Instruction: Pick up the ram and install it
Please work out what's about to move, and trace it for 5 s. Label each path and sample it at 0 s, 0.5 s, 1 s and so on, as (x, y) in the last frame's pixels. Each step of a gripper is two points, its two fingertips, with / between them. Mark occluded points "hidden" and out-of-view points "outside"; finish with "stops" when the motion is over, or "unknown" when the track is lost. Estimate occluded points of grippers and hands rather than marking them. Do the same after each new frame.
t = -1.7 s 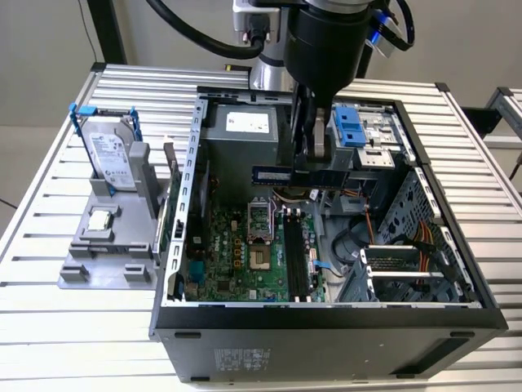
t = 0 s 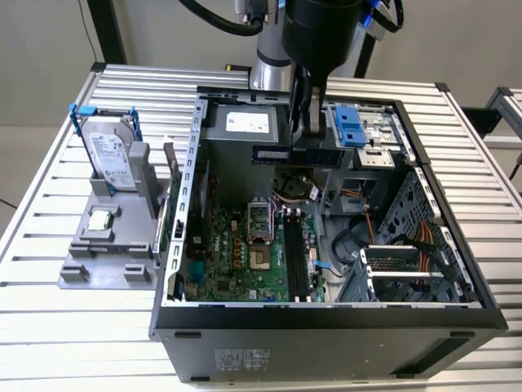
dark blue RAM stick: (297, 157) (297, 155) (297, 153) (297, 150) (297, 147) (296, 145) (296, 144) (296, 143) (294, 143) stops
black two-finger gripper: (299, 158)/(298, 154) (299, 157)/(298, 152) (299, 154)/(298, 149) (299, 151)/(298, 146) (299, 149)/(298, 144) (298, 147)/(297, 142) (298, 145)/(297, 141) (297, 145)/(297, 140) (296, 145)/(295, 140) stops

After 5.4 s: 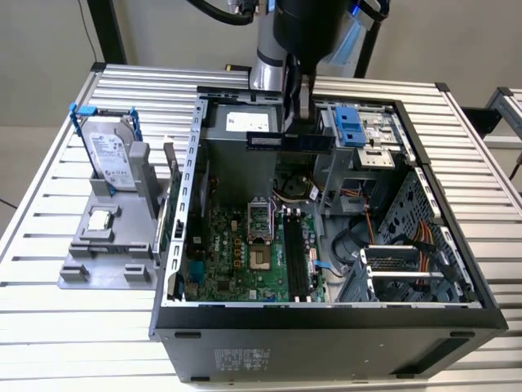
black two-finger gripper: (290, 145)/(290, 140) (288, 144)/(288, 139) (286, 144)/(286, 139) (285, 144)/(285, 139) (283, 144)/(283, 139) (281, 144)/(281, 139) stops

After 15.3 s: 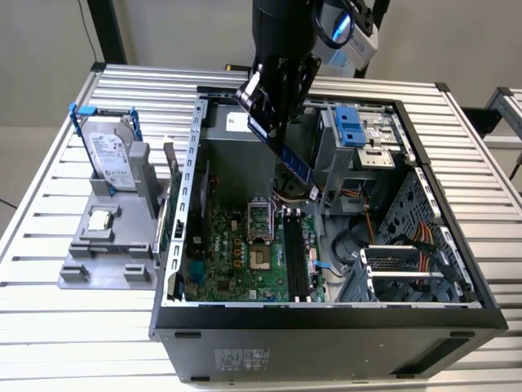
dark blue RAM stick: (279, 147) (282, 147) (284, 148) (287, 148) (290, 149) (294, 149) (298, 149) (303, 148) (308, 148) stops
black two-finger gripper: (272, 142)/(277, 139) (275, 143)/(280, 139) (278, 143)/(283, 140) (281, 143)/(286, 140) (284, 144)/(289, 141) (288, 145)/(293, 141) (292, 145)/(297, 141) (298, 144)/(302, 141) (302, 144)/(307, 140) stops

